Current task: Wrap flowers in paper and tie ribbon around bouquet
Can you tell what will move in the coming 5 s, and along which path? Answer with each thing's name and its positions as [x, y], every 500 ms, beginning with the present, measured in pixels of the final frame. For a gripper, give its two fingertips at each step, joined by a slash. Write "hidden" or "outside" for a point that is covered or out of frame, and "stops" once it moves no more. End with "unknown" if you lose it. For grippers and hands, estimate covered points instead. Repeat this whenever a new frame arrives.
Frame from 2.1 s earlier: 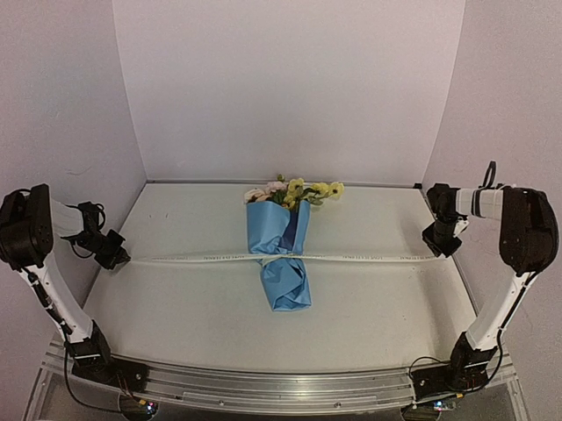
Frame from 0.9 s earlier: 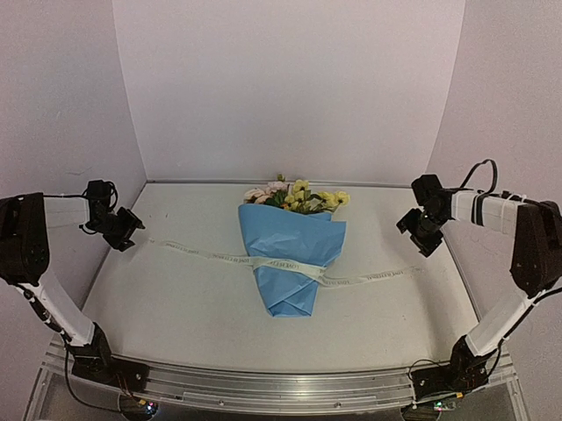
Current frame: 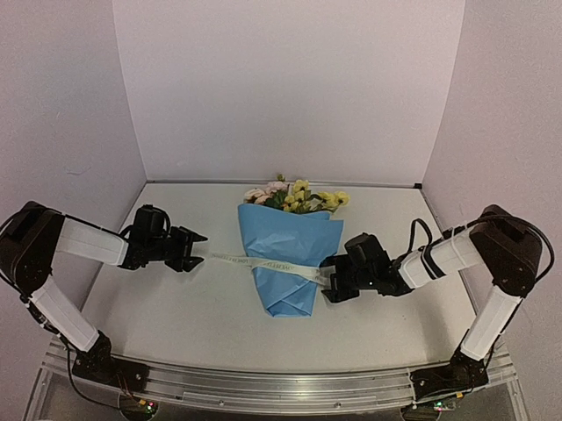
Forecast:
left gripper: [208, 239]/[204, 260] [220, 246]/[217, 267] [234, 253]/[232, 276] [243, 253]/[241, 269] [250, 251]/[249, 258] [252, 250]/[251, 254] [252, 251]/[251, 254] [251, 252]/[250, 256] [249, 253]/[249, 257] [247, 253]/[247, 260] [243, 253]/[244, 265]
right gripper: [320, 265]/[322, 292] [323, 268]/[325, 289] [327, 271]/[328, 286] [331, 271]/[332, 288] [335, 270]/[335, 289] [328, 268]/[327, 287] [319, 268]/[318, 284] [324, 272]/[325, 282] [331, 274]/[333, 280] [336, 274]/[338, 280] [339, 275]/[341, 280]

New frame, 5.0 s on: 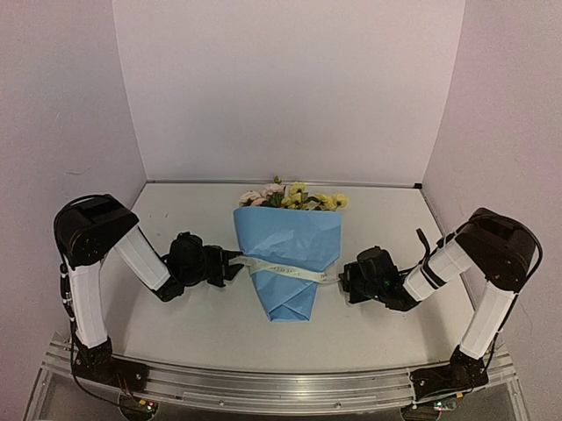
flower bouquet in blue paper: [288, 246] [286, 247] [283, 248] [283, 247] [282, 245] [282, 242] [280, 240] [278, 238] [284, 238] [292, 239] [300, 239]
cream printed ribbon: [286, 270] [285, 269] [284, 268] [283, 267] [281, 266] [280, 265] [279, 263] [278, 261] [285, 262] [294, 265] [304, 267]
left gripper: [243, 253]/[244, 265] [242, 255]/[242, 263] [240, 258]/[239, 262] [228, 262]/[227, 264] [212, 266]/[211, 269] [196, 270]/[195, 273] [183, 265]/[182, 268] [170, 258]/[169, 261] [188, 257]/[186, 265] [215, 259]/[213, 271] [242, 260]/[240, 278]
right gripper: [339, 275]/[341, 280] [341, 271]/[343, 275] [344, 266]/[345, 271] [349, 262]/[351, 267] [356, 259]/[358, 263] [362, 256]/[365, 259] [373, 256]/[375, 260] [384, 258]/[386, 261] [381, 258]/[383, 262] [374, 258]/[376, 262] [367, 258]/[369, 263]

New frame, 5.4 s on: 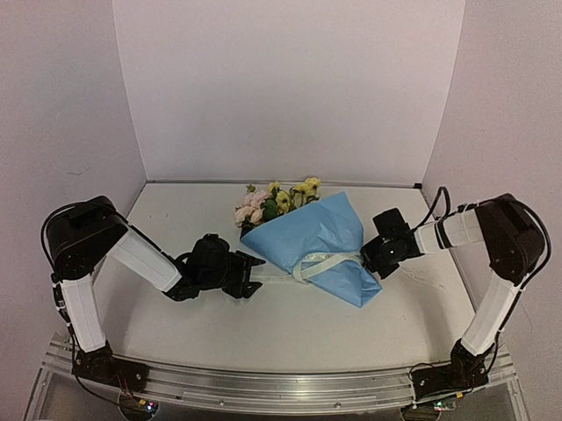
flower bouquet in blue paper: [307, 239] [285, 246] [285, 246] [283, 246] [274, 248] [271, 247] [268, 246] [265, 240] [264, 235] [261, 236] [261, 240]
cream printed ribbon: [312, 269] [288, 271] [288, 271] [285, 272] [276, 273] [270, 272] [265, 271] [265, 263] [266, 261] [264, 264] [265, 268]
left gripper: [266, 261]/[263, 284] [236, 266]/[233, 290] [246, 260]/[245, 284] [249, 261]/[247, 275] [235, 266]/[234, 270] [226, 268]/[225, 271] [218, 270]/[216, 273] [192, 245]/[190, 249] [174, 251]/[172, 255] [164, 257]/[163, 261] [161, 261]/[160, 264]
right gripper: [361, 258]/[364, 263] [327, 276]/[330, 281] [327, 274]/[329, 279] [327, 274]/[330, 279] [330, 272]/[331, 276] [335, 263]/[337, 268] [340, 255]/[342, 260] [354, 252]/[356, 255] [367, 263]/[368, 266] [374, 261]/[375, 264] [380, 263]/[382, 267]

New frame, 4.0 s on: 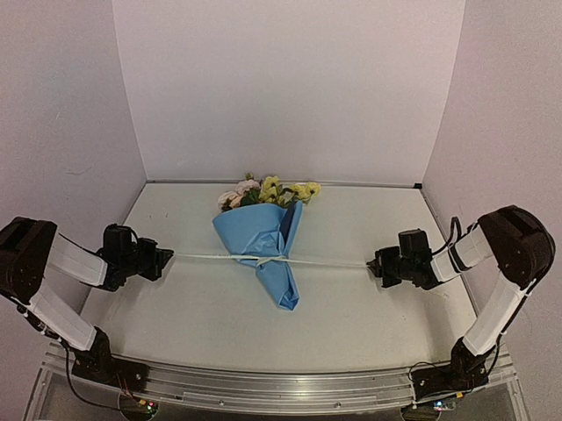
flower bouquet in blue paper: [264, 235] [262, 236] [261, 240] [260, 242] [259, 241] [258, 240] [255, 240] [254, 239] [254, 239] [255, 240] [259, 240]
cream printed ribbon: [266, 261] [264, 264] [265, 268] [265, 270] [264, 270] [263, 269] [261, 273] [260, 274] [260, 274] [260, 273] [263, 269]
left gripper: [175, 251]/[173, 254] [164, 257]/[163, 261] [161, 260]/[160, 264] [158, 261]/[157, 265] [156, 259]/[154, 262] [154, 256]/[152, 260] [150, 240]/[141, 255] [160, 227]/[143, 244] [175, 226]/[155, 241] [194, 231]/[173, 241] [220, 248]/[202, 250]
right gripper: [366, 263]/[368, 267] [374, 261]/[375, 264] [380, 263]/[381, 267] [386, 268]/[388, 271] [390, 274]/[393, 279] [394, 281]/[398, 286] [330, 246]/[353, 252] [299, 259]/[320, 263] [299, 283]/[310, 288] [324, 285]/[329, 290] [345, 271]/[351, 276]

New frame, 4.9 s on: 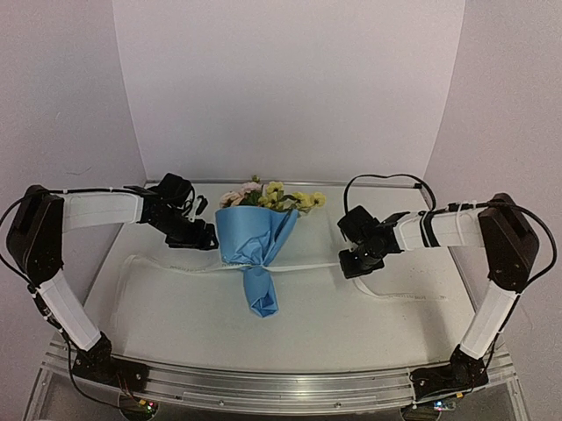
flower bouquet in blue paper: [258, 240] [264, 239] [270, 239] [263, 237] [256, 235] [256, 235] [256, 235] [256, 235] [257, 235] [260, 235] [262, 235]
left gripper: [219, 245]/[198, 247] [226, 259]/[214, 262] [233, 274]/[229, 276] [229, 254]/[226, 257] [235, 239]/[232, 243] [258, 242]/[254, 246] [262, 241]/[259, 245] [259, 242]/[256, 246] [259, 240]/[256, 243] [267, 229]/[264, 232] [275, 217]/[273, 221]
right gripper: [343, 272]/[348, 277] [351, 270]/[362, 273] [358, 268]/[376, 270] [344, 268]/[363, 268] [329, 267]/[349, 267] [319, 266]/[340, 265] [311, 260]/[333, 260] [298, 243]/[321, 245] [293, 232]/[317, 236] [308, 235]/[331, 241] [323, 237]/[346, 246]

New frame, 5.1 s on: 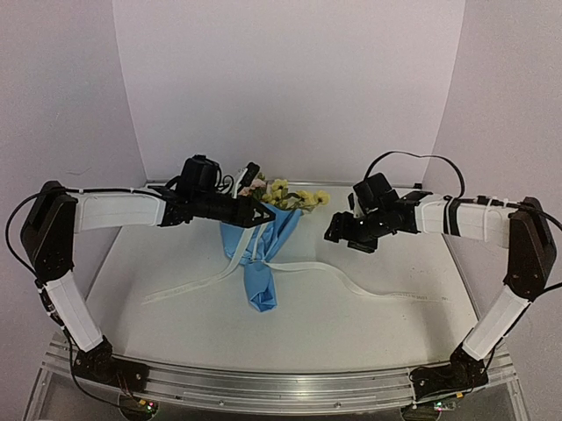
cream printed ribbon: [270, 266] [270, 266] [269, 266] [268, 262] [266, 259] [268, 255] [269, 254] [270, 254] [272, 254] stops
left gripper: [276, 216]/[274, 219] [278, 222]/[276, 226] [281, 228]/[279, 232] [288, 234]/[286, 238] [295, 240]/[292, 243] [308, 242]/[305, 246] [312, 245]/[310, 248] [312, 245]/[310, 248] [312, 244]/[309, 248] [311, 243]/[308, 247] [299, 226]/[294, 229]
right gripper: [325, 238]/[348, 246] [339, 265]/[358, 271] [345, 281]/[360, 285] [325, 249]/[335, 252] [304, 217]/[310, 220] [303, 205]/[308, 208] [305, 205]/[309, 207] [307, 209]/[312, 211] [310, 213]/[315, 215] [313, 217]/[318, 219] [311, 219]/[317, 221]

